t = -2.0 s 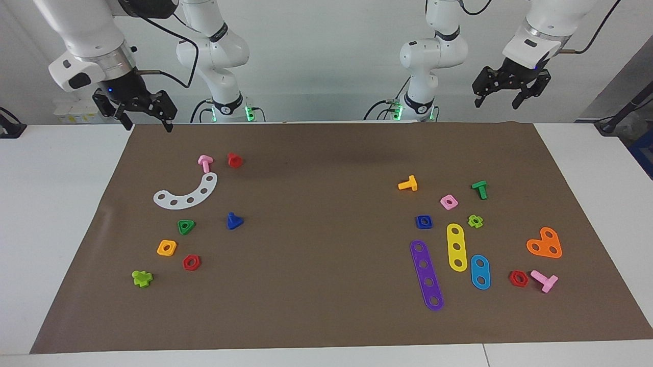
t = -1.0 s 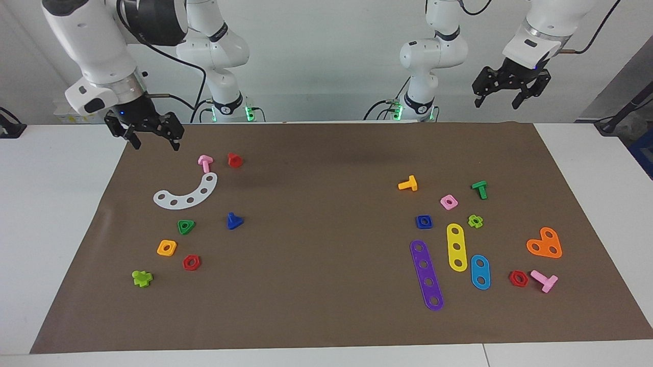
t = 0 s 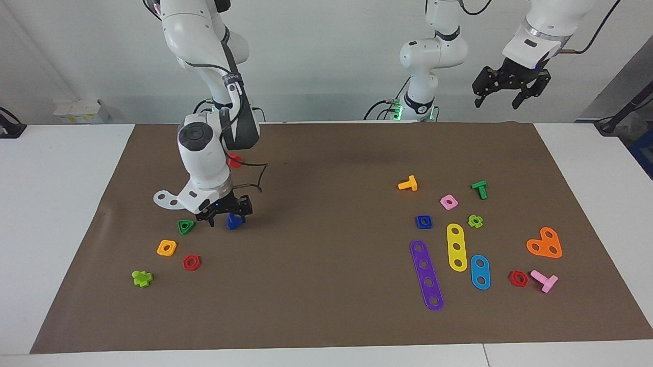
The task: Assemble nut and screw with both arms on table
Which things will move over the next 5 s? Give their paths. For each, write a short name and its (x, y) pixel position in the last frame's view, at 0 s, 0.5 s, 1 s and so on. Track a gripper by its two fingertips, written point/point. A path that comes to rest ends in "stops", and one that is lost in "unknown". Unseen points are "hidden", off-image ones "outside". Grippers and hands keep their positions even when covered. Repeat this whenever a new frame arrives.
blue triangular-head screw: (235, 221) (235, 221) (235, 221) (235, 221) (234, 221) (281, 213) (330, 216) (343, 225) stops
robot's left gripper: (480, 104)/(515, 105) (480, 104)/(515, 105) (480, 104)/(515, 105) (480, 104)/(515, 105) (480, 104)/(515, 105) (480, 104)/(515, 105) (480, 104)/(515, 105) (480, 104)/(515, 105) (480, 104)/(515, 105) (480, 103)/(516, 104) (468, 114)/(500, 115)
robot's right gripper: (213, 225)/(243, 221) (222, 221)/(239, 219) (224, 224)/(239, 221) (228, 223)/(236, 222) (228, 225)/(234, 224) (275, 214)/(281, 214) (326, 217)/(332, 217) (341, 225)/(347, 225) (323, 226)/(351, 227) (241, 204)/(275, 209) (168, 160)/(204, 166)

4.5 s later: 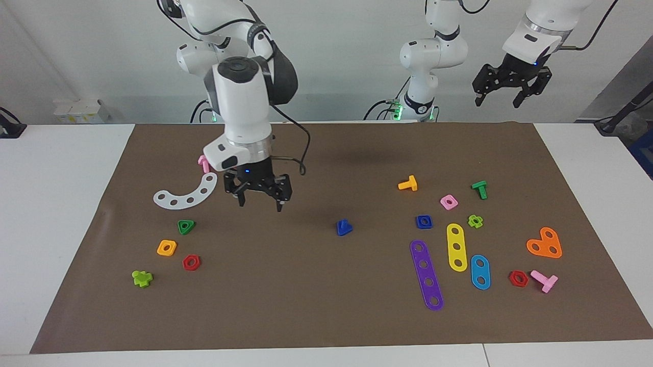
blue square nut: (423, 221) (423, 221) (423, 221) (423, 221) (423, 221) (423, 221) (424, 221) (423, 222) (388, 221) (346, 215) (346, 218)
robot's left gripper: (480, 103)/(516, 104) (468, 113)/(501, 114) (444, 174)/(472, 173) (423, 212)/(447, 211) (413, 217)/(434, 218) (415, 219)/(436, 220) (415, 223)/(434, 223) (419, 224)/(433, 225) (379, 223)/(393, 223) (337, 219)/(351, 218) (339, 223)/(352, 222)
robot's right gripper: (244, 205)/(278, 210) (169, 162)/(205, 167) (137, 146)/(172, 150) (117, 125)/(153, 129) (114, 118)/(153, 121) (125, 125)/(163, 127) stops

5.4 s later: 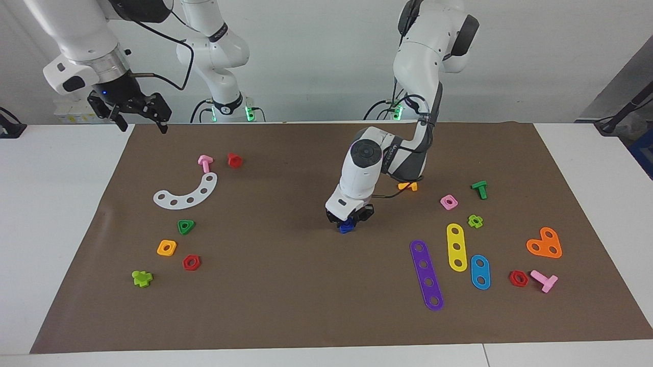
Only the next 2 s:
robot's left gripper: (339, 226)/(353, 225) (340, 224)/(369, 221) (411, 205)/(443, 201) (483, 186)/(515, 186) (490, 141)/(525, 140)

